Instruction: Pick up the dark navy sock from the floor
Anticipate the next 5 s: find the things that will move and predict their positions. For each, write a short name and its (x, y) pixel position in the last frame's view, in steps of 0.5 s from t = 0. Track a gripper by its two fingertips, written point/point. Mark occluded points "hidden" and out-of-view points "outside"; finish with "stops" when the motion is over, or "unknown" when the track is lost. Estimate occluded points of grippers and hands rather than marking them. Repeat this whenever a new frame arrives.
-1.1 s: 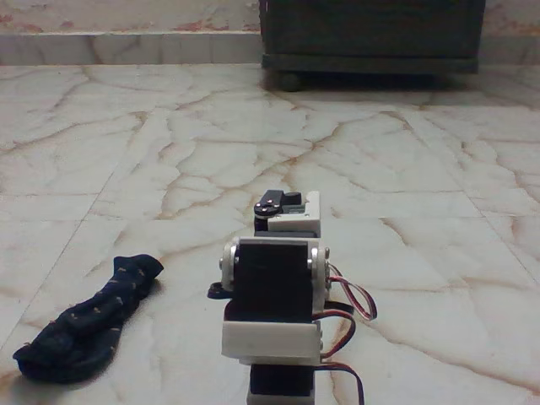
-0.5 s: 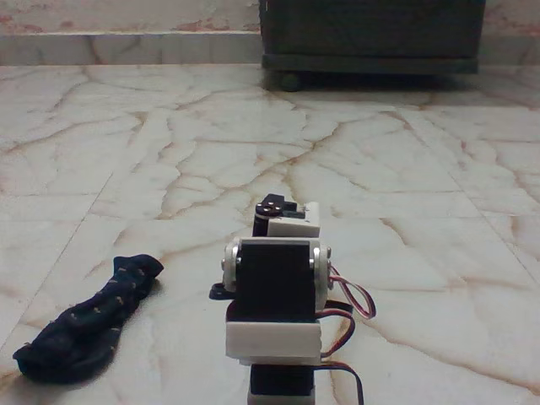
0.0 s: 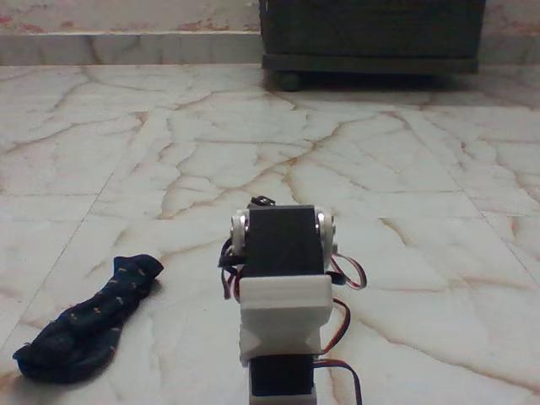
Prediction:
dark navy sock: (88, 325) (88, 325) (88, 325) (88, 325) (88, 325) (88, 326) (93, 328) (128, 326) (199, 306) (267, 290) (300, 249)
gripper: (278, 223)/(278, 223) (241, 251)/(241, 250) (213, 288)/(207, 282) (154, 308)/(145, 299) (96, 355)/(87, 346) (97, 403)/(90, 396) (98, 403)/(98, 403) (148, 352)/(148, 352) (219, 317)/(219, 317) (284, 259)/(284, 259) (299, 222)/(299, 222)

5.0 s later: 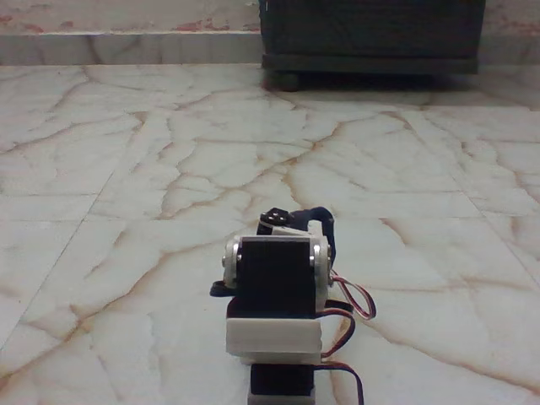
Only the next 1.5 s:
dark navy sock: (300, 249) (303, 221) (298, 219) (298, 219)
gripper: (299, 222)/(299, 222) (297, 195)/(297, 195) (290, 195)/(290, 195) (288, 195)/(288, 195)

